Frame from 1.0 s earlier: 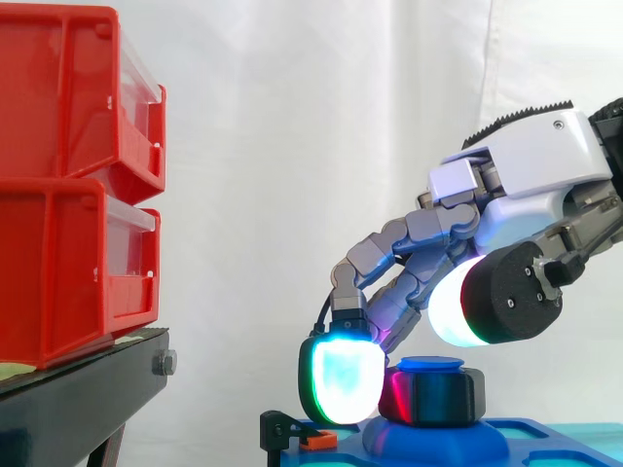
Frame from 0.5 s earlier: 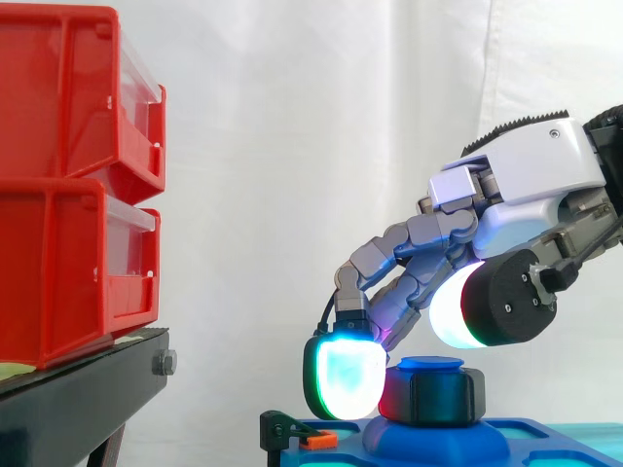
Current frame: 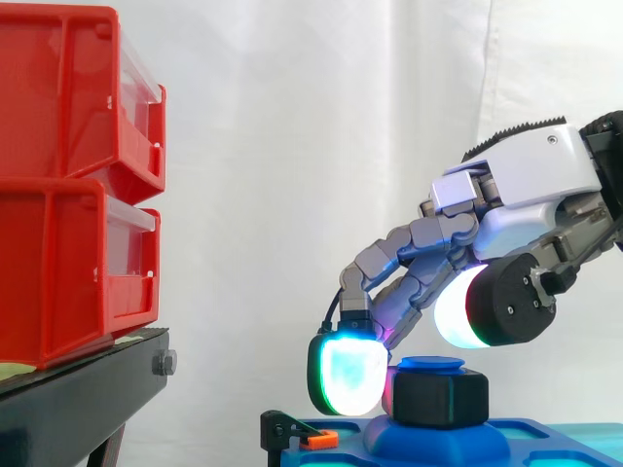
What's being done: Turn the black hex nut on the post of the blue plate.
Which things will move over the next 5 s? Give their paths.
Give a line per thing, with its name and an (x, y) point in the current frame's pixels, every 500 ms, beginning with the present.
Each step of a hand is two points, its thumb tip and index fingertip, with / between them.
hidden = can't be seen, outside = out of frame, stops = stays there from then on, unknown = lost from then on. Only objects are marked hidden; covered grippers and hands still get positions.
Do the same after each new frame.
five-fingered robot hand: (459, 323)/(351, 402) (464, 324)/(358, 397) (471, 321)/(368, 392) (458, 293)/(350, 370) (445, 264)/(333, 348) (455, 293)/(329, 358) (481, 361)/(333, 388) (494, 407)/(338, 407) (487, 424)/(343, 408) (485, 430)/(346, 408) (489, 437)/(348, 413)

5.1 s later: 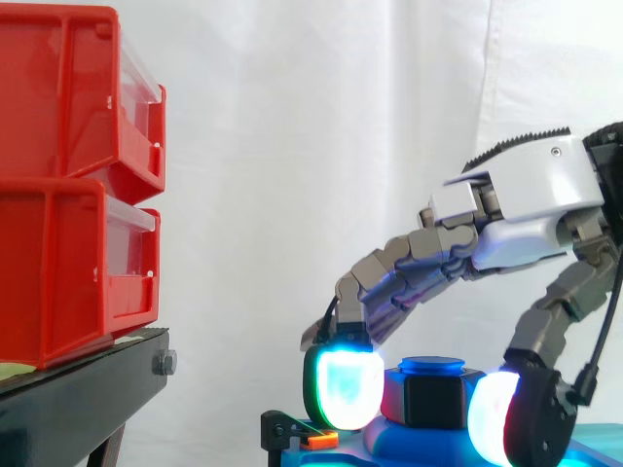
five-fingered robot hand: (491, 440)/(349, 415) (483, 444)/(344, 419) (481, 443)/(344, 419) (492, 431)/(342, 419) (484, 316)/(327, 350) (529, 159)/(372, 241) (613, 16)/(459, 136) (620, 109)/(526, 177) (621, 161)/(557, 201) (621, 180)/(560, 212) (621, 180)/(555, 214)

